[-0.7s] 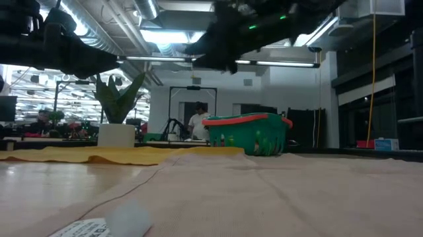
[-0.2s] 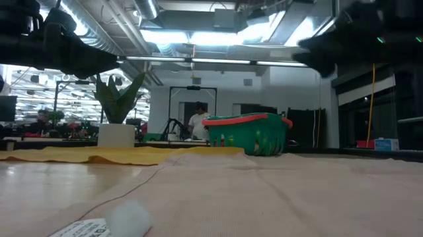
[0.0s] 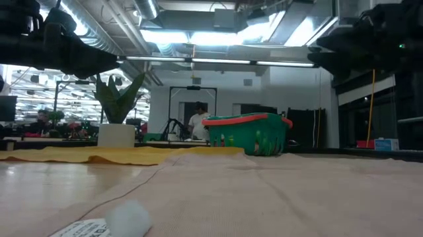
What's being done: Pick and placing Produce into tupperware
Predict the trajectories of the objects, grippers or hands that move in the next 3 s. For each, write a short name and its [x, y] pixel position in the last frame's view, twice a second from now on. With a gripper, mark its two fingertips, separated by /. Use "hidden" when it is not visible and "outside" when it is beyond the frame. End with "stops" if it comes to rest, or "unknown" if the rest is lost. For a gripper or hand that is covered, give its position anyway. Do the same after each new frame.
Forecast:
robot's right gripper: [316, 42]/[306, 56] [328, 50]/[321, 62] [325, 69]/[322, 77] [325, 70]/[322, 76] [330, 64]/[323, 72] stops

